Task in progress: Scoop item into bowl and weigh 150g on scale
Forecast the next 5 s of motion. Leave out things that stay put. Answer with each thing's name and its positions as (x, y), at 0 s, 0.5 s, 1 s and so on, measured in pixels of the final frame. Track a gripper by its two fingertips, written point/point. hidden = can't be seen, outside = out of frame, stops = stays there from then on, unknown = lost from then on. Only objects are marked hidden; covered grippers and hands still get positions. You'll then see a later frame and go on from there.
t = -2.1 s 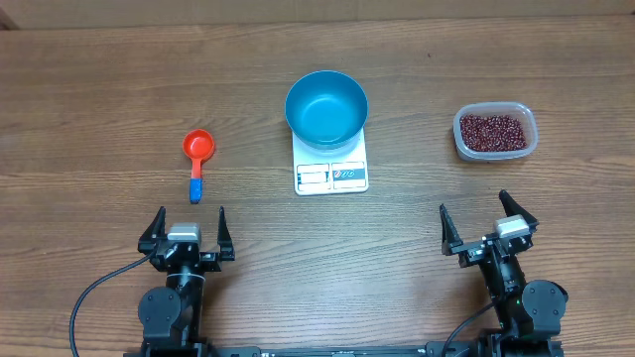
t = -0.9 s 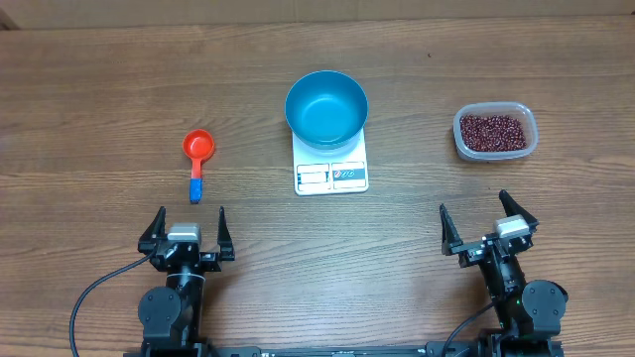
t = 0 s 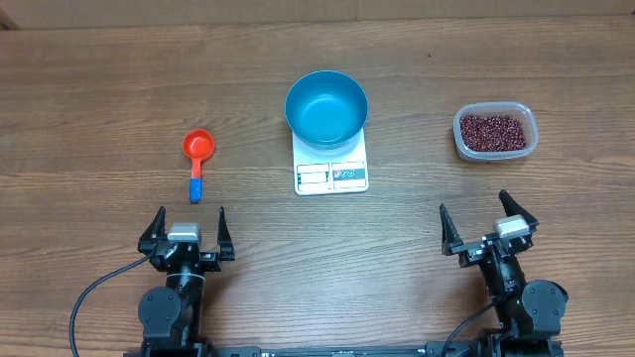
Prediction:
robot's left gripper: (166, 208)/(221, 209) (167, 208)/(222, 210) (163, 208)/(220, 211) (161, 193)/(220, 198) (166, 172)/(225, 181) (177, 166)/(233, 175) (178, 159)/(234, 168) (178, 154)/(234, 163) (177, 153)/(234, 162) (175, 156)/(228, 159) (139, 146)/(180, 137)
robot's right gripper: (444, 207)/(498, 192) (444, 207)/(498, 192) (444, 207)/(498, 192) (444, 207)/(498, 192) (444, 207)/(498, 192) (444, 207)/(498, 192) (444, 207)/(498, 192) (439, 210)/(488, 197) (449, 198)/(501, 186) (450, 167)/(500, 169) (427, 158)/(468, 163)

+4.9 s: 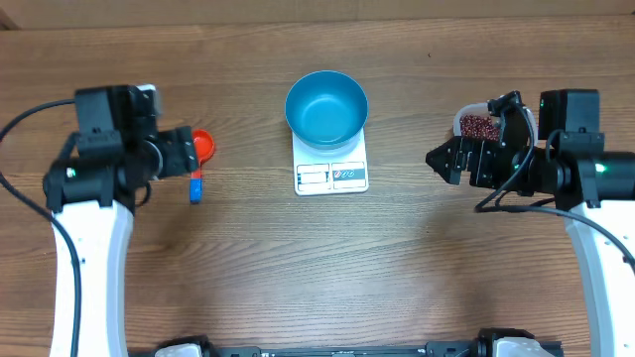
red scoop with blue handle: (197, 161) (197, 161) (197, 161) (199, 161) (189, 148) (175, 110) (237, 109) (286, 131) stops
robot's left gripper: (148, 152)/(192, 144) (159, 140)/(187, 137) (174, 148)/(194, 146) (195, 147)/(201, 147) (185, 147)/(185, 147) (159, 104)/(160, 104) (226, 117)/(226, 116) (273, 145)/(273, 144) stops
robot's right gripper: (429, 160)/(472, 165) (427, 157)/(466, 162) (428, 157)/(465, 162) (429, 158)/(465, 162) (429, 157)/(464, 163) (426, 135)/(449, 142) (380, 119)/(397, 123) (319, 123)/(338, 128) (300, 132)/(312, 136) (299, 136)/(306, 138) (301, 139)/(301, 139)

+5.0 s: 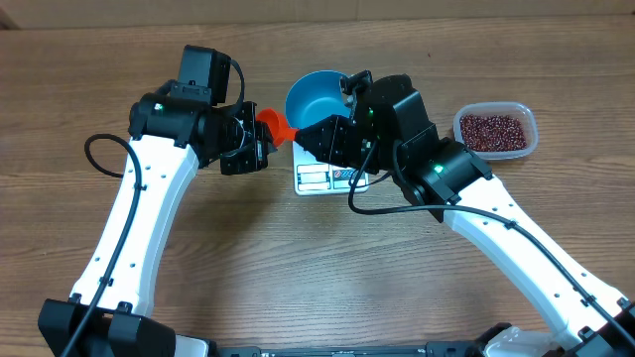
red scoop with blue handle: (286, 132) (298, 130) (357, 123) (427, 124) (456, 125) stops
robot's left gripper: (273, 146)/(273, 146) (266, 174)/(269, 120) (233, 125)/(270, 96) (271, 125)/(315, 120) (312, 152)/(312, 152) (341, 187)/(342, 187) (340, 191)/(340, 191) (334, 179)/(334, 179) (337, 178)/(337, 178) (337, 174)/(338, 174) (337, 171)/(338, 171)
robot's right gripper: (301, 139)/(301, 139) (309, 138)/(309, 138) (384, 115)/(384, 115) (464, 130)/(464, 130) (467, 133)/(467, 133) stops

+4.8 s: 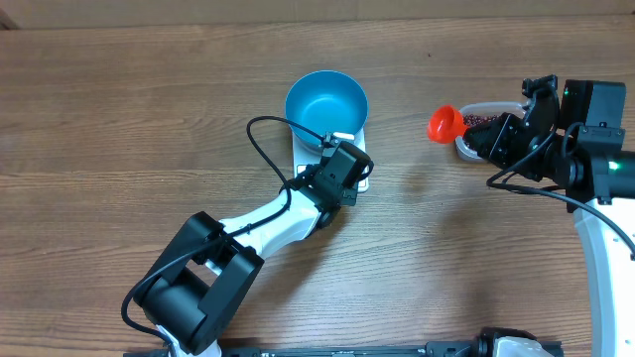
robot's left gripper: (337, 173)/(337, 173) (337, 172)/(338, 172) (338, 170)/(338, 170) (337, 171)/(337, 171) (339, 169)/(339, 169) (335, 170)/(335, 170) (345, 162)/(346, 162) (346, 175)/(346, 175) (339, 171)/(339, 171) stops

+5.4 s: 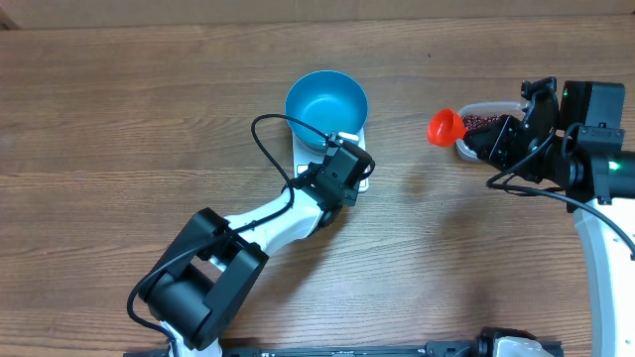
robot's left gripper: (337, 172)/(337, 172) (350, 151)/(350, 151) (343, 175)/(343, 175) (340, 169)/(341, 169) (339, 168)/(340, 168) (345, 167)/(345, 167) (340, 154)/(345, 156) (308, 162)/(358, 187) (287, 175)/(333, 206) (275, 168)/(313, 199) (281, 172)/(317, 202)

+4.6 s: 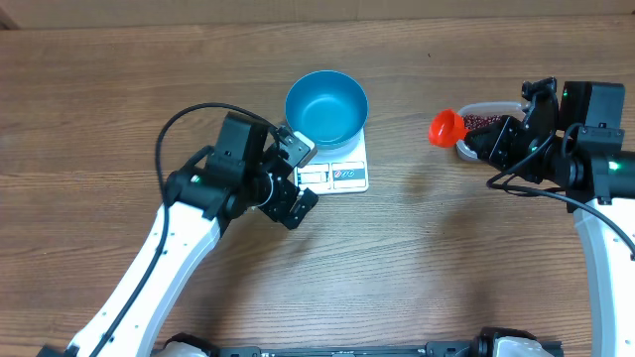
red scoop with blue handle: (458, 132) (459, 135) (459, 136) (459, 137) (460, 137) (461, 138) (461, 138) (461, 138) (465, 136) (476, 131) (486, 127)
robot's left gripper: (278, 171)/(315, 202) (282, 167)/(318, 197) (278, 164)/(318, 187) (272, 172)/(313, 198) (261, 186)/(302, 219) (264, 179)/(305, 208) (271, 178)/(311, 206) stops

